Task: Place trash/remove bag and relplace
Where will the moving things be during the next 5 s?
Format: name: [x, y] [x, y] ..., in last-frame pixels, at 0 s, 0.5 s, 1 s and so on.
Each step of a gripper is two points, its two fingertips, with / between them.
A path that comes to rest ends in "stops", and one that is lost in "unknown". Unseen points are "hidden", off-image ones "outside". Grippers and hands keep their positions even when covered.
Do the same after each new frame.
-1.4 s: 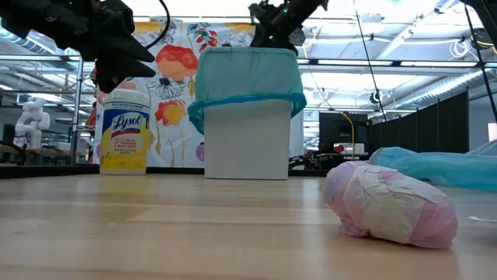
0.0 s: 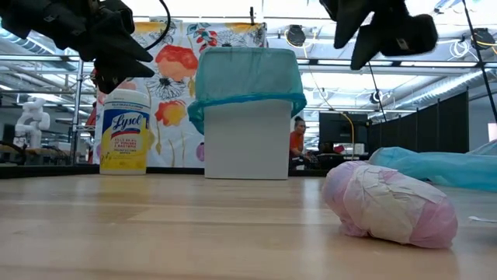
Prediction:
pink and white wrapped bundle: [390, 205] [401, 199] [411, 193] [373, 141] [302, 59] [268, 33] hidden hidden hidden hidden hidden
robot's left gripper: [152, 75]/[151, 62] [145, 69]/[141, 53] [145, 68]/[140, 52] [146, 69]/[142, 53] [154, 75]/[154, 63] [157, 78]/[157, 66] [157, 79]/[158, 67] [156, 80]/[156, 68] [146, 89]/[145, 77] [144, 87]/[143, 75] [140, 85]/[138, 71]
robot's right gripper: [339, 48]/[354, 67] [348, 89]/[370, 116] [381, 233]/[403, 241] [325, 94]/[327, 95] [266, 22]/[267, 24] [252, 38]/[255, 40] [256, 37]/[263, 44] [297, 46]/[307, 55] [354, 35]/[374, 47] outside outside

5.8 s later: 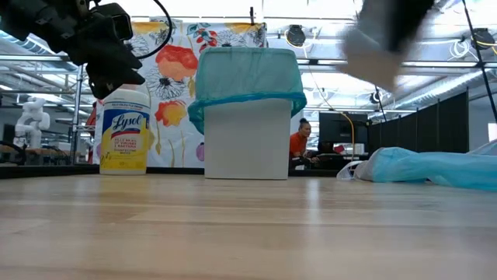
white paper scrap: [376, 48] [253, 8] hidden hidden hidden hidden hidden hidden hidden hidden hidden
robot's left gripper: [142, 83]/[139, 69] [148, 73]/[145, 59] [149, 74]/[146, 59] [154, 79]/[154, 67] [153, 78]/[152, 65] [151, 78]/[149, 65] [147, 87]/[148, 74] [158, 98]/[158, 98] [192, 104]/[192, 104] [188, 115]/[188, 115] [207, 105]/[207, 105]
robot's right gripper: [390, 51]/[390, 51] [255, 12]/[255, 12] [251, 31]/[252, 32] [255, 32]/[262, 39] [279, 25]/[284, 32] [290, 15]/[290, 16] [318, 65]/[318, 65] [303, 130]/[303, 130] [304, 113]/[304, 113] [288, 107]/[288, 107] [274, 108]/[274, 108]

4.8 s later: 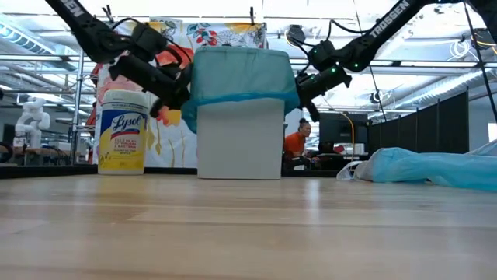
white trash bin: [241, 114] [254, 102] [242, 86] [244, 74] [244, 74] [244, 74] [252, 77] [262, 80] [279, 89] stops
blue plastic trash bag: [241, 79] [252, 61] [247, 28] [247, 9] [247, 9] [247, 11] [246, 16] [245, 23] [278, 39] [278, 39] [273, 37]
robot's left gripper: [200, 106]/[200, 106] [209, 104]/[209, 104] [197, 82]/[197, 82] [156, 96]/[156, 96] [149, 70]/[149, 70] [187, 93]/[187, 93] [190, 89]/[190, 89] [190, 40]/[190, 40] [195, 49]/[195, 49] [181, 68]/[181, 68] [174, 71]/[174, 71]
robot's right gripper: [275, 108]/[275, 108] [282, 107]/[282, 107] [302, 96]/[302, 96] [336, 69]/[336, 69] outside outside [329, 54]/[329, 54] [325, 59]/[326, 59] [394, 48]/[394, 48] [369, 102]/[369, 102] [338, 92]/[338, 92]

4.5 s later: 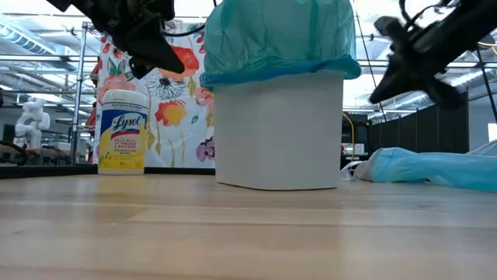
white trash bin: [279, 89] [275, 88] [272, 86] stops
blue plastic trash bag: [278, 39] [273, 37] [268, 34] [266, 33] [266, 33] [266, 33] [266, 33] [266, 33] [267, 33] [267, 30] [276, 22]
robot's left gripper: [181, 68]/[181, 68] [174, 71]/[174, 71] [173, 79]/[173, 79] [172, 81]/[172, 81] [171, 83]/[172, 81] [157, 101]/[161, 94] [157, 103]/[161, 94] [169, 101]/[179, 79] [196, 109]/[206, 87] [207, 78]/[207, 78] outside
robot's right gripper: [369, 102]/[369, 102] [338, 92]/[338, 92] [331, 71]/[331, 71] [350, 83]/[350, 83] [369, 109]/[369, 109] stops

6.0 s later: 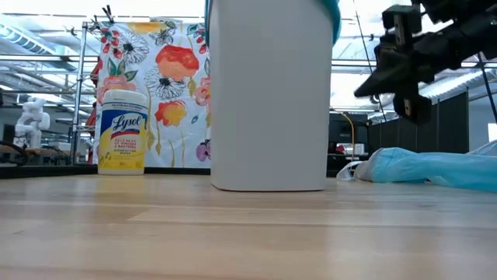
white trash bin: [269, 86] [256, 86] [242, 86] [228, 86] stops
blue plastic trash bag: [299, 4] [299, 7] [298, 11] [298, 14] [297, 13] [297, 12] [299, 12] [299, 12] [297, 12] hidden hidden
robot's left gripper: outside outside outside outside outside outside outside outside outside outside [222, 0]/outside
robot's right gripper: [355, 96]/[355, 96] [349, 85]/[349, 85] [342, 67]/[342, 67] [333, 22]/[332, 32] outside/[306, 21] outside outside outside outside outside outside

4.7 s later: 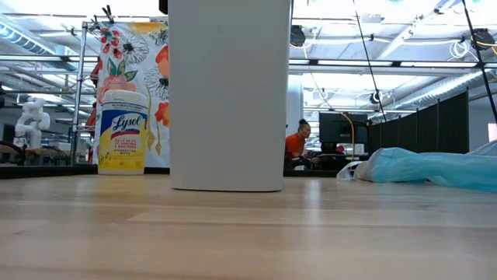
robot's left gripper: outside outside outside outside outside outside outside [167, 7]/outside outside outside outside

